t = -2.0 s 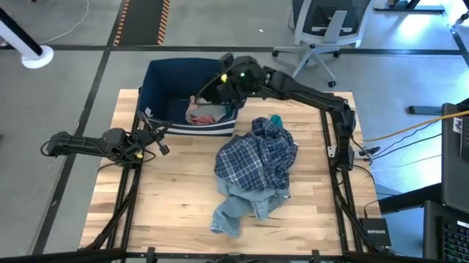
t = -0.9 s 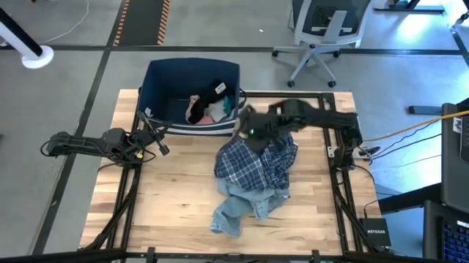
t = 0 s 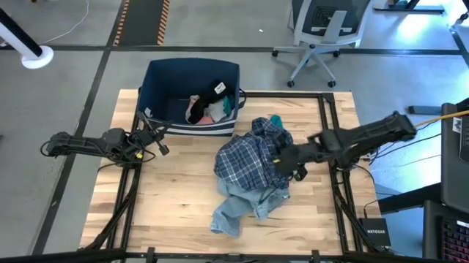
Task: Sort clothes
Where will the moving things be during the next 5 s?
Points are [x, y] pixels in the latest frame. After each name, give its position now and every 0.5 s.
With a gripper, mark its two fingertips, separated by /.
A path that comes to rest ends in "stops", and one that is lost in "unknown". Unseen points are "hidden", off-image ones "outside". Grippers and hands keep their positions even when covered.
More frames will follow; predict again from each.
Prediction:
teal sock: [277, 126] [277, 126] [277, 126] [278, 126] [279, 126] [279, 126] [279, 126] [279, 126] [282, 128] [284, 129] [286, 130]
blue plaid shirt: [257, 157] [257, 157] [257, 156] [252, 153] [251, 154] [250, 157] [251, 156] [248, 156] stops
light blue jeans: [248, 199] [248, 199] [247, 199] [239, 200] [236, 201] [232, 202] stops
robot's right gripper: [276, 162]/[271, 155] [275, 178]/[272, 171] [264, 172]/[262, 165] [254, 171]/[253, 165] [251, 175]/[250, 169] [250, 181]/[249, 176] [264, 159]/[265, 156] [280, 137]/[283, 133] [276, 143]/[279, 137] [262, 171]/[261, 163] [268, 146]/[268, 140]

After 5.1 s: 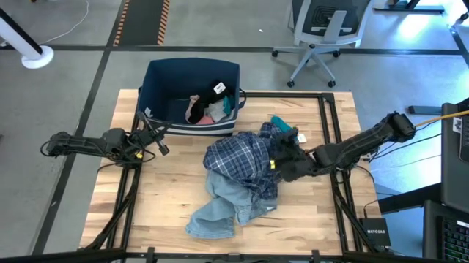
teal sock: [286, 130] [286, 130] [286, 130] [286, 128] [287, 122] [282, 115] [263, 104] [242, 101] [229, 102] [225, 107] [222, 113]
robot's right gripper: [275, 139]/[275, 132] [293, 132]/[293, 125] [293, 142]/[291, 134] [292, 145]/[291, 139] [295, 129]/[295, 128] [288, 114]/[288, 113] [268, 104]/[268, 103] [250, 102]/[250, 101] [223, 91]/[223, 90] [227, 100]/[224, 92] [256, 120]/[251, 112]

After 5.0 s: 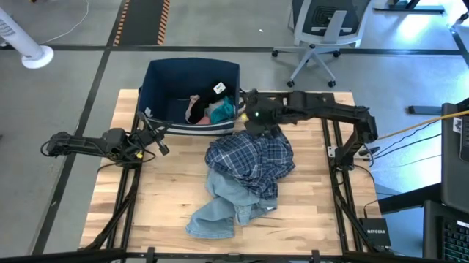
blue plaid shirt: [250, 159] [250, 159] [234, 171] [227, 174] [220, 176] [220, 176] [220, 176] [220, 176] [219, 175] [218, 174] [217, 172]
light blue jeans: [229, 203] [229, 203] [223, 216] [219, 220] [215, 224] stops
robot's right gripper: [254, 119]/[249, 111] [273, 139]/[268, 132] [236, 179]/[231, 171] [220, 180]/[217, 173] [252, 170]/[248, 164] [265, 182]/[261, 176] [257, 185]/[251, 175] [252, 181]/[246, 168] [244, 179]/[237, 168] [243, 176]/[238, 167] [241, 168]/[240, 167]

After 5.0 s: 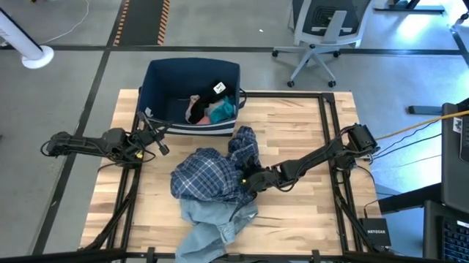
blue plaid shirt: [217, 172] [220, 168] [231, 160] [236, 156] [234, 155] [235, 154] [236, 152] [238, 151] [238, 150] [238, 150] [236, 146]
light blue jeans: [215, 223] [220, 218] [232, 207] [241, 198] [240, 197] [240, 197] [241, 196] [242, 195] stops
robot's right gripper: [241, 168]/[240, 167] [245, 160]/[244, 160] [256, 145]/[256, 144] [256, 153]/[256, 151] [253, 158]/[251, 149] [258, 159]/[254, 149] [256, 180]/[248, 171] [257, 183]/[246, 173] [261, 173]/[251, 166] [246, 169]/[237, 164] [241, 155]/[232, 148]

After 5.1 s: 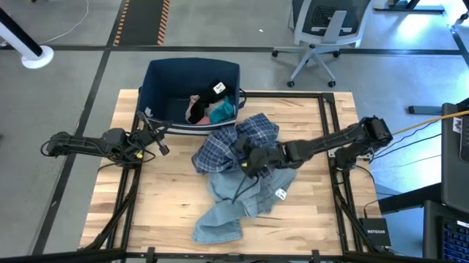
blue plaid shirt: [236, 145] [237, 144] [244, 136] [260, 118] [275, 101] [268, 95] [246, 98] [224, 100] [217, 102] stops
robot's right gripper: [240, 153]/[232, 144] [242, 141]/[239, 136] [254, 126]/[254, 126] [287, 95]/[287, 94] [311, 64]/[312, 63] [249, 29]/[250, 27] [208, 31]/[209, 30] [212, 67]/[211, 59] [249, 78]/[246, 66] [273, 107]/[269, 95] [264, 150]/[263, 140]

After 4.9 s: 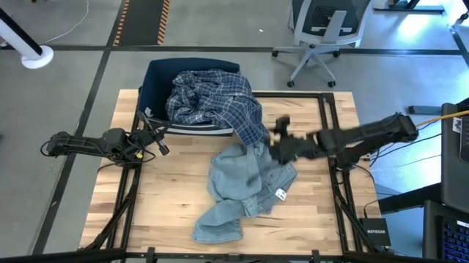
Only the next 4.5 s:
blue plaid shirt: [218, 103] [217, 103] [216, 102] [215, 99] [211, 97] [209, 97] [206, 98] stops
robot's right gripper: [268, 139]/[267, 128] [257, 160]/[255, 150] [255, 144]/[254, 130] [259, 125]/[259, 119] [257, 96]/[256, 96] [234, 50]/[234, 50] [208, 75]/[208, 70] [238, 86]/[235, 74] [272, 137]/[266, 128] [283, 163]/[281, 153]

